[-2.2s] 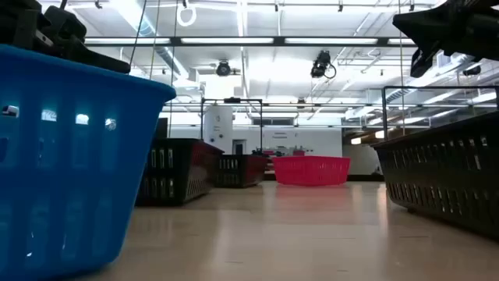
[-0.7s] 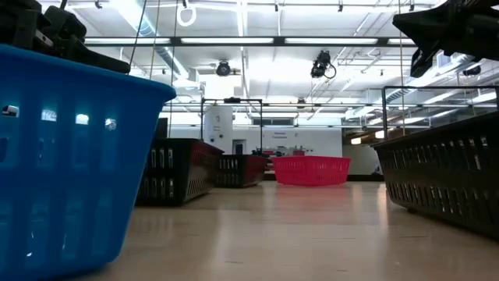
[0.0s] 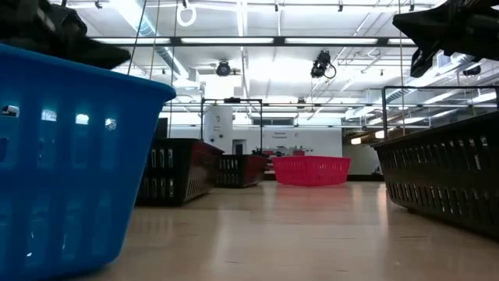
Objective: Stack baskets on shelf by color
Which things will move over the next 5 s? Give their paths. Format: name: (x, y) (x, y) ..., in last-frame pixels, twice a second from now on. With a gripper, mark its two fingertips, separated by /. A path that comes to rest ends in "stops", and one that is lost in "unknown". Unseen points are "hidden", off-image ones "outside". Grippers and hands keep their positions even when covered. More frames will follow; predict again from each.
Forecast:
red plastic basket: hidden hidden hidden hidden hidden hidden hidden (226, 63) (264, 30) (269, 32) (275, 34)
robot's left gripper: (132, 56)/(130, 53) outside outside (162, 51)/(165, 46) (126, 120)/(144, 111) (133, 163)/(152, 161) (148, 162)/(149, 162) (213, 66)/(213, 66) (236, 36)/(236, 36) (230, 49)/(230, 49) (236, 42)/(235, 42)
robot's right gripper: (391, 21)/(391, 22) (392, 20)/(391, 21) (400, 1)/(399, 2) outside (388, 21)/(385, 32) outside/(381, 24) outside outside/(383, 3) outside/(325, 18) (291, 25)/(302, 45) (298, 44)/(311, 62)

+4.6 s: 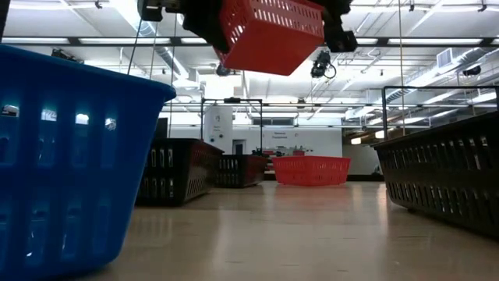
red plastic basket: (269, 33) (276, 34) (296, 34) (343, 20) (410, 50) (454, 108) (458, 149) stops
black plastic basket: (232, 171) (232, 171) (232, 171) (232, 171) (232, 171) (232, 171) (232, 171) (232, 171) (232, 171) (232, 171) (225, 157)
robot's left gripper: (230, 49)/(230, 49) (237, 43)/(235, 43) (247, 31)/(238, 30) (242, 14)/(238, 7) outside outside outside (233, 36)/(232, 26) (214, 113)/(206, 108) (228, 153)/(220, 155) (199, 183)/(197, 183)
robot's right gripper: (294, 33)/(305, 52) (303, 48)/(315, 65) (319, 59)/(320, 60) (379, 39)/(380, 39) (475, 61)/(475, 61) outside outside (492, 85)/outside (417, 28)/(429, 43) outside/(365, 7) outside/(359, 9)

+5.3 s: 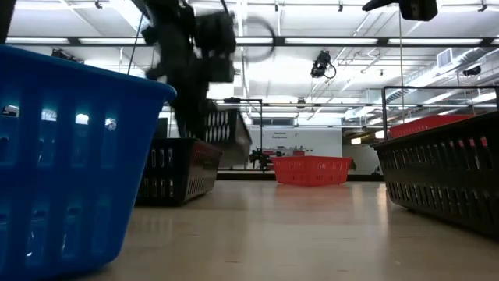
black plastic basket: (215, 138) (246, 24) (222, 33) (228, 34) (235, 35) (270, 30) (324, 20) (354, 16) (368, 18) (319, 34) (311, 48)
robot's left gripper: (205, 139)/(205, 138) (219, 5)/(218, 4) (184, 38)/(183, 38) (192, 43)/(191, 43) (196, 44)/(196, 44) (232, 9)/(221, 5) outside outside outside outside outside
robot's right gripper: outside/(362, 12) (343, 17)/(350, 33) (300, 14)/(307, 33) (272, 35)/(282, 54) (273, 61)/(279, 72) (294, 67)/(294, 67) (361, 45)/(361, 45) (414, 26)/(414, 26) (439, 29)/(439, 29) (339, 64)/(339, 64) (347, 82)/(348, 82)

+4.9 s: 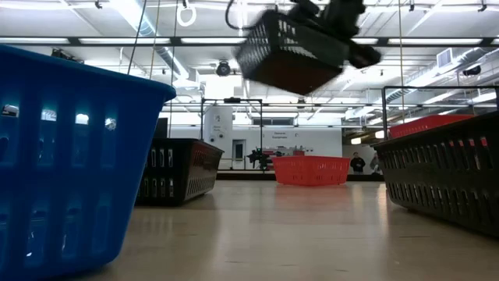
black plastic basket: (292, 52) (379, 39) (456, 34) (490, 106) (496, 155) (496, 162) (496, 162) (496, 162) (496, 162) (496, 162) (496, 152)
robot's right gripper: (325, 82)/(325, 82) (404, 39)/(404, 39) outside outside outside outside outside outside outside (490, 138)/outside (480, 138)/outside

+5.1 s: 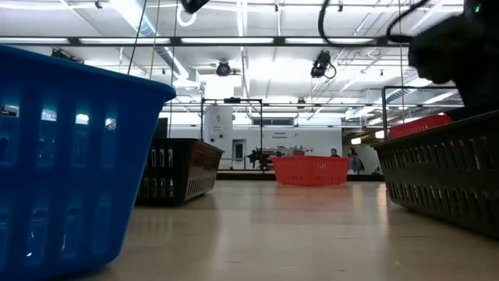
robot's left gripper: outside (124, 21)/(117, 9) (8, 7)/outside outside outside (137, 3)/outside outside (140, 1)/outside (141, 1)/outside outside (85, 7)/outside
robot's right gripper: (479, 130)/(497, 134) (471, 60)/(483, 68) (483, 50)/(485, 61) (477, 16)/(476, 32) outside outside outside outside outside (480, 129)/outside outside

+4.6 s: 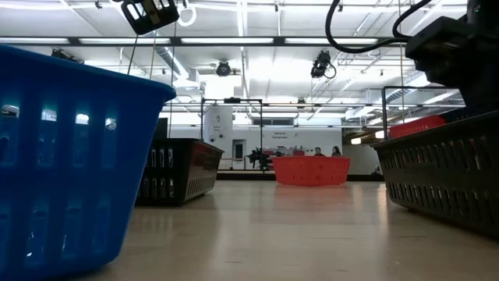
blue plastic basket: hidden hidden hidden hidden hidden hidden hidden (179, 27) (187, 28) (199, 30) (219, 31)
black plastic basket: (162, 172) (162, 172) (162, 172) (162, 172) (162, 172) (166, 172) (171, 172) (177, 172) stops
robot's left gripper: outside (61, 38)/(49, 27) outside outside outside outside outside (113, 5)/(112, 5) (135, 19)/(134, 18) (138, 17)/(136, 17) (172, 19)/(156, 15)
robot's right gripper: (481, 129)/outside (487, 50)/outside outside/(416, 10) (393, 0)/(407, 16) (385, 4)/(399, 19) outside/(407, 14) outside/(352, 17) outside/(297, 20) (236, 21)/(249, 49) (235, 55)/(247, 73) (247, 68)/(248, 70)

